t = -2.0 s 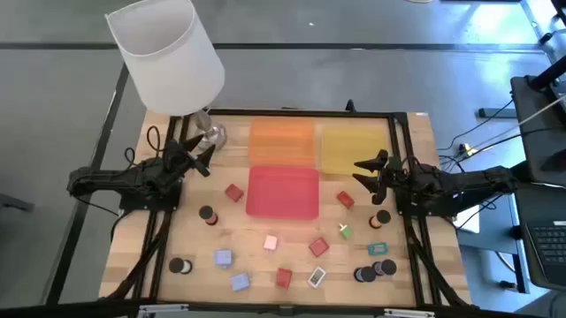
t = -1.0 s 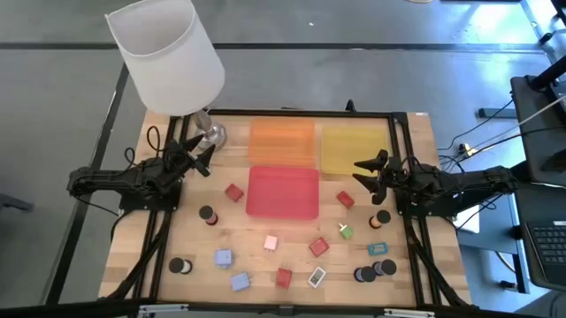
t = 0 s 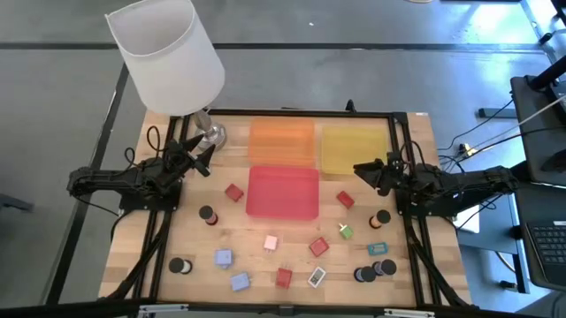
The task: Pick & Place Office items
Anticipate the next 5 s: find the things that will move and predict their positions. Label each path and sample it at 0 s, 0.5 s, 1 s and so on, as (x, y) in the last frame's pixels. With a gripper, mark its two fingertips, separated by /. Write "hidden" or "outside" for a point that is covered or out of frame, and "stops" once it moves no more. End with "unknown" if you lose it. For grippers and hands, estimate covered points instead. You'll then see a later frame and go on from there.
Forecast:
robot's right gripper: (355, 171)/(354, 166) (354, 170)/(356, 165) (354, 181)/(362, 175) (349, 197)/(358, 190) (344, 204)/(353, 195) (337, 199)/(349, 189) (338, 202)/(349, 192) (339, 206)/(350, 196) (340, 204)/(347, 198) (343, 201)/(350, 195) (341, 167)/(348, 160)

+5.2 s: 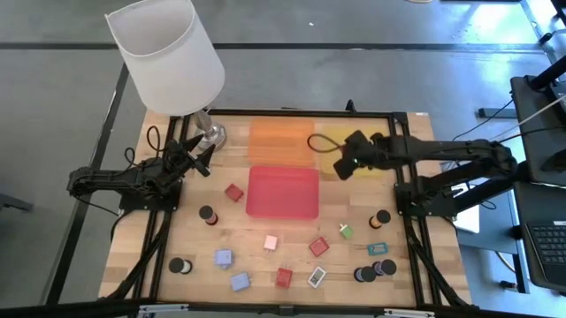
robot's right gripper: (345, 155)/(352, 150) (351, 141)/(360, 138) (350, 150)/(358, 146) (347, 155)/(356, 151) (348, 154)/(356, 150) (346, 155)/(358, 149) (354, 161)/(364, 150) (374, 191)/(378, 179) (382, 218)/(380, 203) (383, 228)/(378, 207) (384, 226)/(381, 206)

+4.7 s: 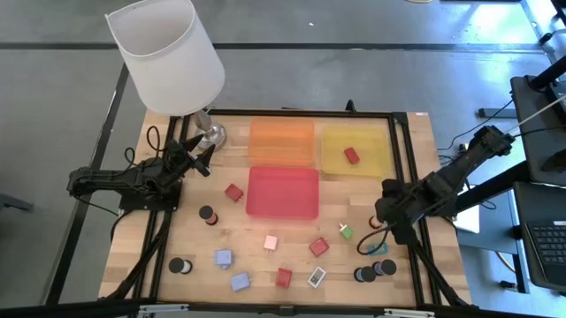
orange thread spool: (379, 219) (379, 219) (379, 219) (378, 219) (371, 223) (350, 199) (322, 165) hidden hidden hidden hidden
robot's right gripper: (386, 229)/(382, 208) (384, 226)/(381, 207) (383, 227)/(382, 208) (382, 224)/(382, 212) (376, 225)/(375, 212) (355, 202)/(356, 189) (325, 171)/(327, 158) (305, 140)/(310, 129) (303, 135)/(311, 128) stops

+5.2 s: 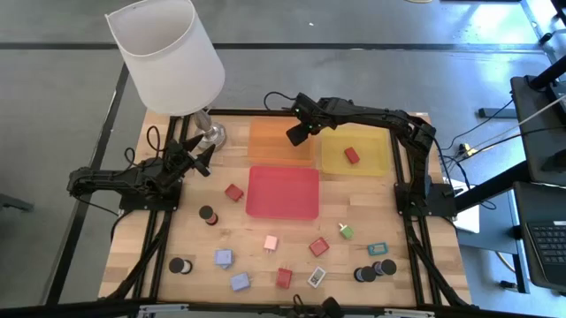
robot's right gripper: (300, 133)/(309, 128) (300, 134)/(310, 128) (299, 134)/(310, 127) (318, 141)/(328, 132) (343, 169)/(353, 158) (344, 186)/(358, 174) (341, 223)/(355, 212) (340, 232)/(354, 223) (341, 237)/(354, 226) (340, 237)/(346, 232) (325, 223)/(331, 215)

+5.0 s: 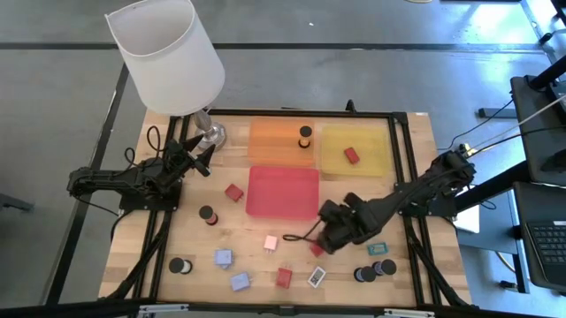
robot's right gripper: (325, 223)/(331, 215) (284, 200)/(290, 194) (286, 209)/(292, 203) (284, 210)/(293, 202) (285, 205)/(293, 191) (316, 227)/(315, 210) (311, 249)/(310, 231) (310, 261)/(309, 244) (317, 262)/(313, 245) (319, 260)/(313, 243) (322, 257)/(316, 240)

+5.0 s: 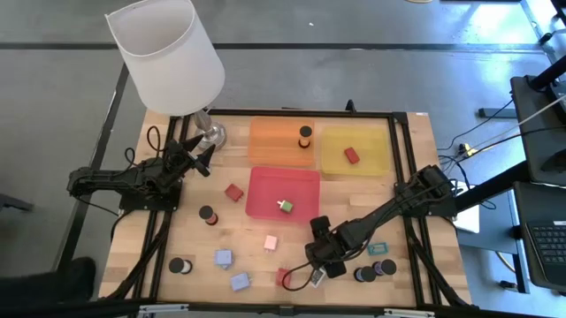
robot's right gripper: (321, 257)/(316, 240) (322, 255)/(318, 242) (324, 258)/(323, 251) (298, 220)/(300, 213) (286, 195)/(289, 190) (285, 191)/(289, 186) (285, 201)/(289, 196) (285, 200)/(290, 194) (285, 201)/(294, 191) (320, 205)/(328, 194) (359, 243)/(369, 233)

